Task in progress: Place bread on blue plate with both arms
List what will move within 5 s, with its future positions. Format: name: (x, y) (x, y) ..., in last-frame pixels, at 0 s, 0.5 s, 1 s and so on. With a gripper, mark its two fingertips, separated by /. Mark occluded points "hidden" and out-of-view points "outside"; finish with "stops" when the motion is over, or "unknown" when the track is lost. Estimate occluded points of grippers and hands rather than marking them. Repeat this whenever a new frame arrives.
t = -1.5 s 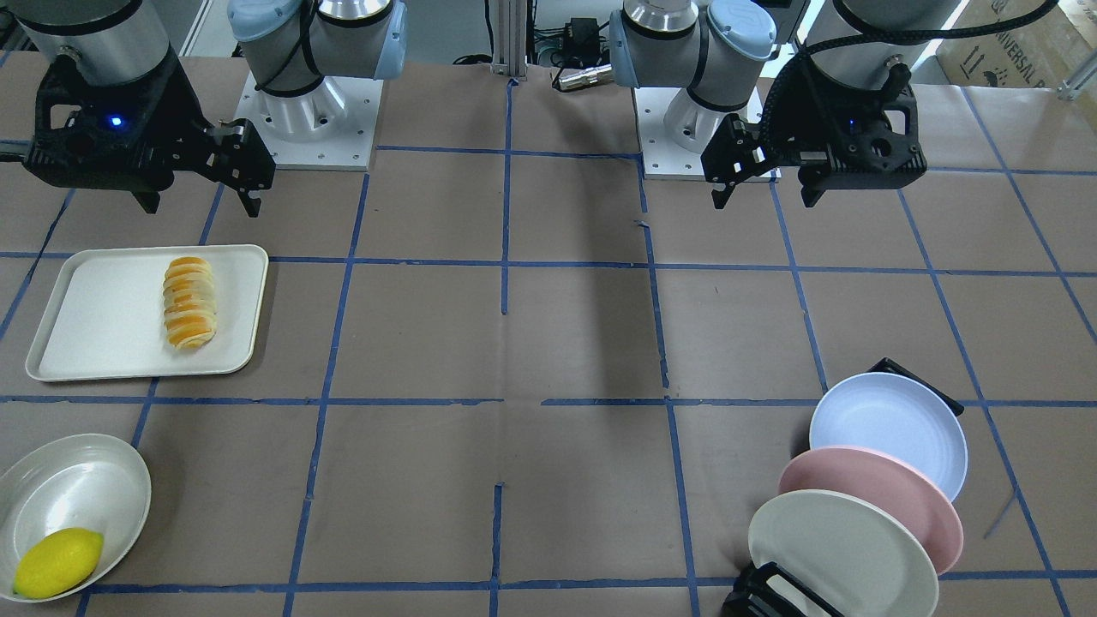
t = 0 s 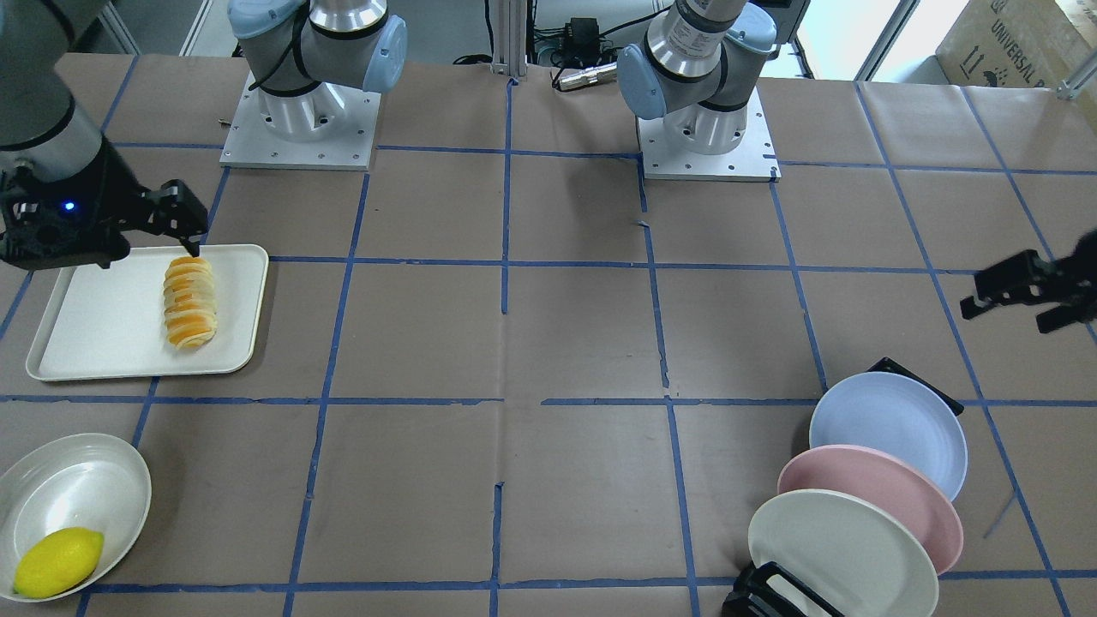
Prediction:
striped bread roll: (189, 302) (189, 302) (189, 302) (189, 302) (180, 292) (168, 278) (130, 229) (150, 211) (209, 214) (267, 218) (326, 251)
blue plate: (888, 437) (888, 437) (888, 437) (886, 435) (888, 415) (893, 386) (821, 319) (735, 307) (639, 333) (544, 360) (497, 373)
robot's left gripper: (1047, 349)/(981, 335) (1026, 450)/(978, 435) (967, 463)/(928, 451) (941, 456)/(925, 451) (947, 446)/(943, 445) (954, 401)/(949, 400) (901, 324)/(896, 322) (770, 296)/(764, 294) (621, 351)/(615, 348) (563, 386)/(557, 382) (555, 393)/(547, 388)
robot's right gripper: (184, 258)/(103, 269) (198, 277)/(129, 287) (211, 302)/(149, 311) (220, 311)/(162, 319) (220, 308)/(177, 314) (182, 290)/(170, 292) (132, 238)/(121, 239) (153, 202)/(140, 203) (219, 193)/(206, 194) (261, 203)/(249, 204) (344, 277)/(333, 279)

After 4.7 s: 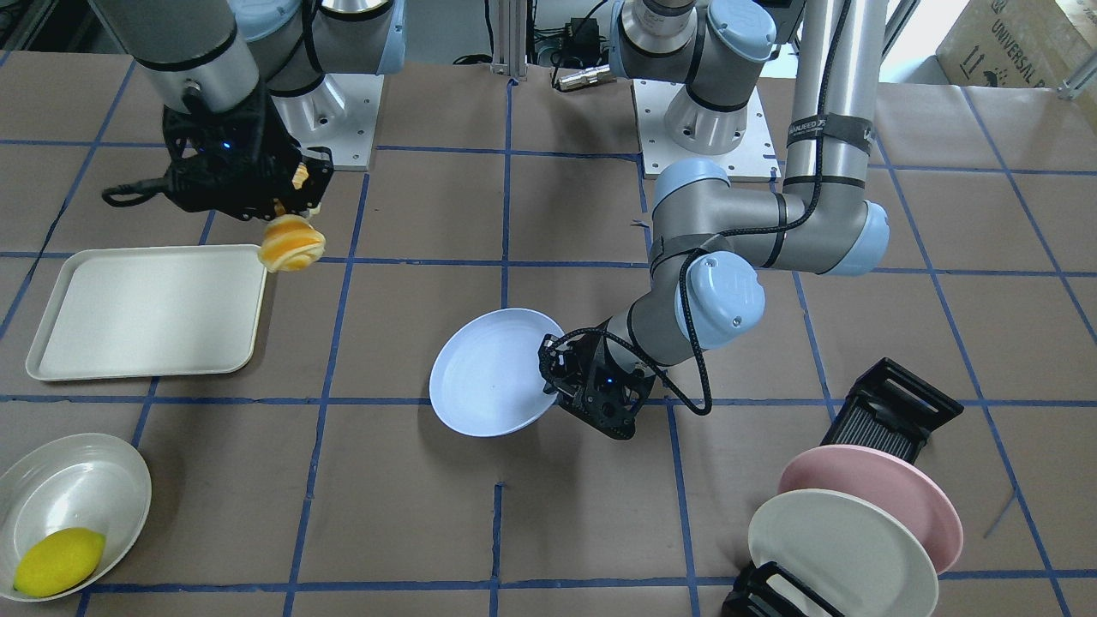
striped bread roll: (295, 219) (354, 279) (413, 339) (473, 399) (489, 398) (495, 395) (498, 393) stops
robot's left gripper: (554, 390)/(548, 386) (564, 401)/(542, 389) (666, 396)/(604, 371) (775, 314)/(699, 299) (816, 232)/(733, 228) (818, 236)/(735, 231) (804, 240)/(724, 233) (805, 238)/(725, 232) (812, 238)/(730, 231) (809, 230)/(727, 223) (809, 227)/(727, 220)
robot's right gripper: (299, 230)/(288, 232) (379, 320)/(369, 322) (421, 361)/(411, 363) (480, 408)/(471, 410) (488, 407)/(480, 409) (496, 394)/(480, 398) (520, 382)/(460, 396) (489, 374)/(422, 387) (401, 396)/(318, 403) (297, 274)/(208, 271) (282, 190)/(190, 195)

